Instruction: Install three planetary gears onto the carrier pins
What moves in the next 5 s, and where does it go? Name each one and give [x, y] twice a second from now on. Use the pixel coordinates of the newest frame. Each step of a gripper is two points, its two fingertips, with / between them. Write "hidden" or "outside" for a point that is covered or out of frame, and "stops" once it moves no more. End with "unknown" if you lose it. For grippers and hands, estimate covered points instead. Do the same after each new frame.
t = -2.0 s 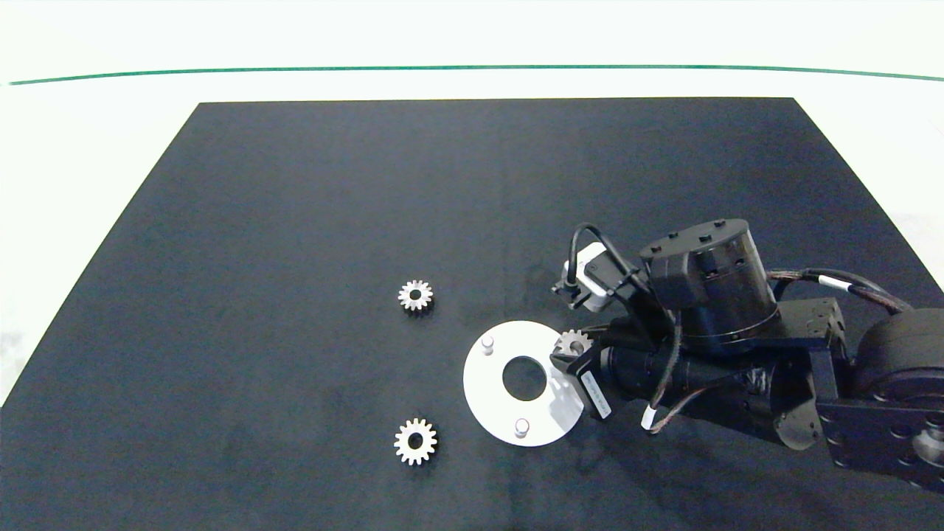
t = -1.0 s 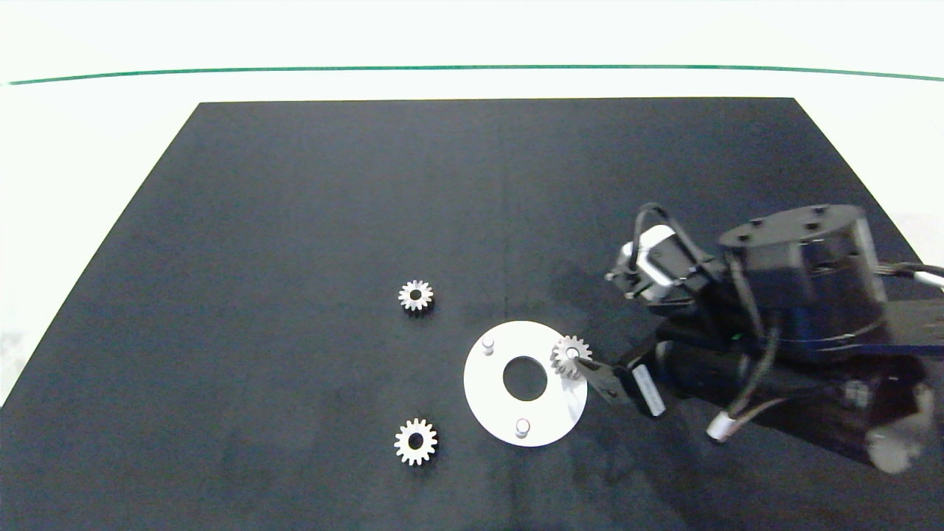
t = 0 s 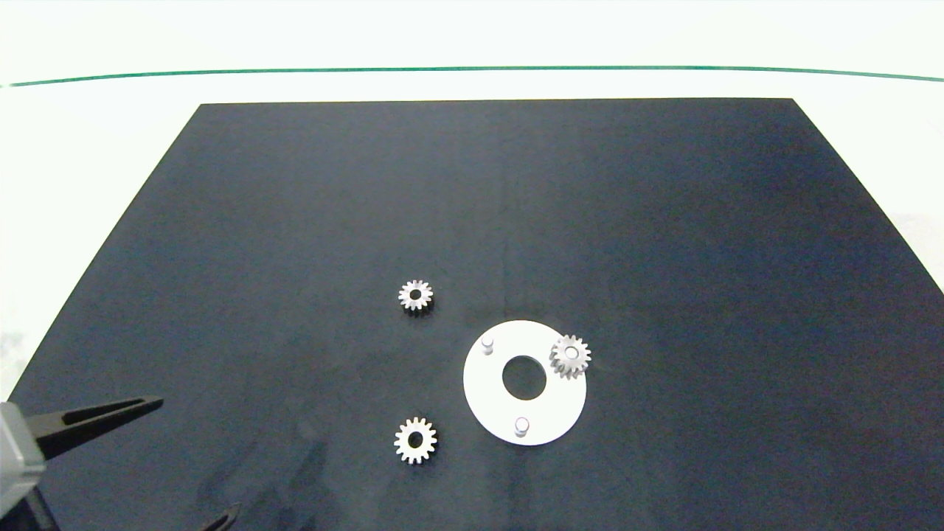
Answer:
robot's left gripper: [143, 408]/[220, 516] [243, 422]/[301, 527] [315, 400]/[375, 493] [367, 418]/[423, 518] [390, 417]/[444, 512] [406, 416]/[457, 503] [408, 420]/[450, 493] [412, 425]/[445, 483] [417, 431]/[443, 476] [422, 439]/[439, 469] [426, 445]/[436, 462]

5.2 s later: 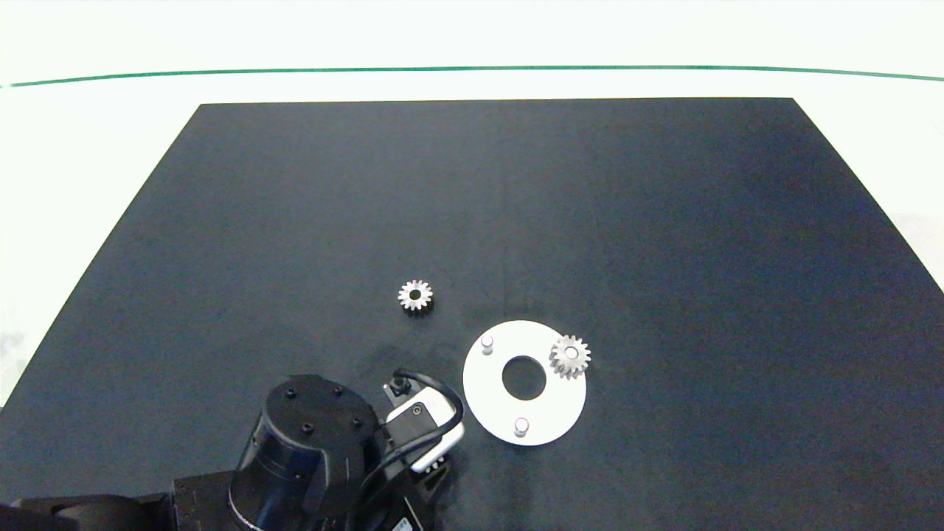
robot's left gripper: [429, 447]/[436, 459] [436, 442]/[441, 449] [454, 437]/[459, 445] [486, 424]/[491, 433] [511, 437]/[516, 446] [532, 432]/[538, 441] [538, 429]/[543, 438] [537, 432]/[542, 440] [530, 426]/[535, 435] [525, 424]/[530, 433] [504, 384]/[556, 481]

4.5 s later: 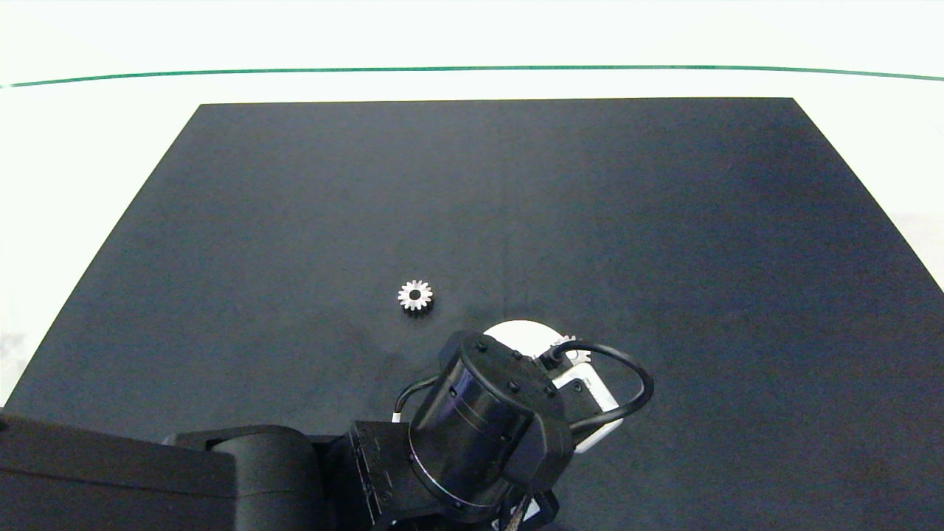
robot's left gripper: [526, 424]/[530, 432] [504, 384]/[556, 481] [504, 383]/[556, 481] [454, 343]/[506, 440] [394, 262]/[453, 336] [411, 264]/[464, 324] [409, 270]/[454, 324] [403, 275]/[439, 319] [408, 281]/[437, 315] [408, 289]/[430, 315] [411, 293]/[426, 310]

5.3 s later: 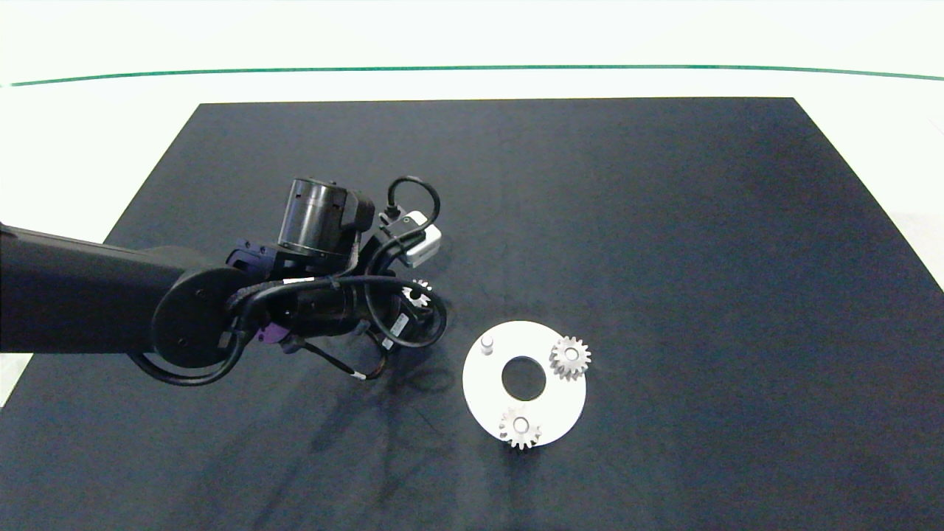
small silver gear: [417, 295] [417, 295] [415, 297] [419, 290] [447, 310] [475, 329] [491, 340] stops
robot's left gripper: [413, 296]/[424, 308] [416, 301]/[421, 306] [415, 302]/[416, 304] [422, 298]/[423, 300] [449, 335]/[451, 338] [480, 346]/[482, 349] [494, 344]/[495, 347] [491, 343]/[492, 346] [489, 343]/[491, 345] [481, 340]/[483, 343] [461, 312]/[510, 384]

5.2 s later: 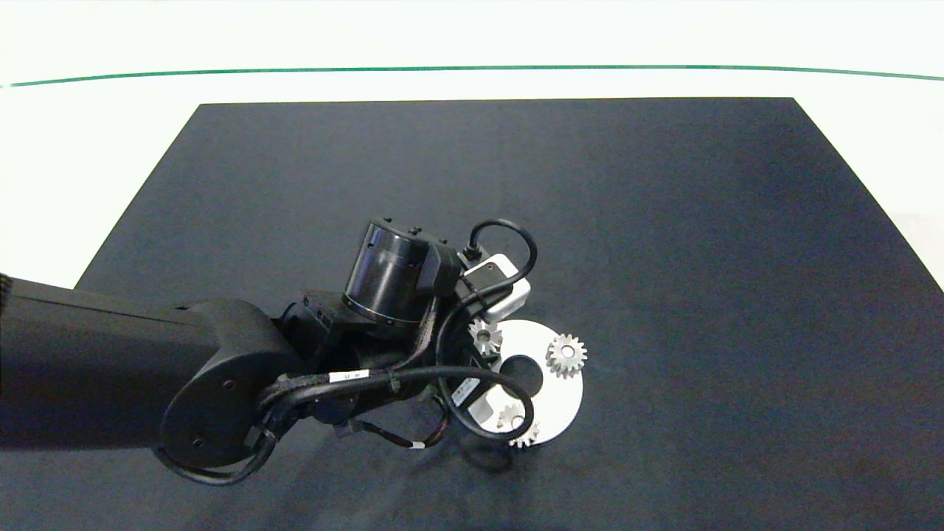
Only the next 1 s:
robot's left gripper: [461, 311]/[510, 383] [452, 306]/[501, 379] [239, 233]/[312, 292]

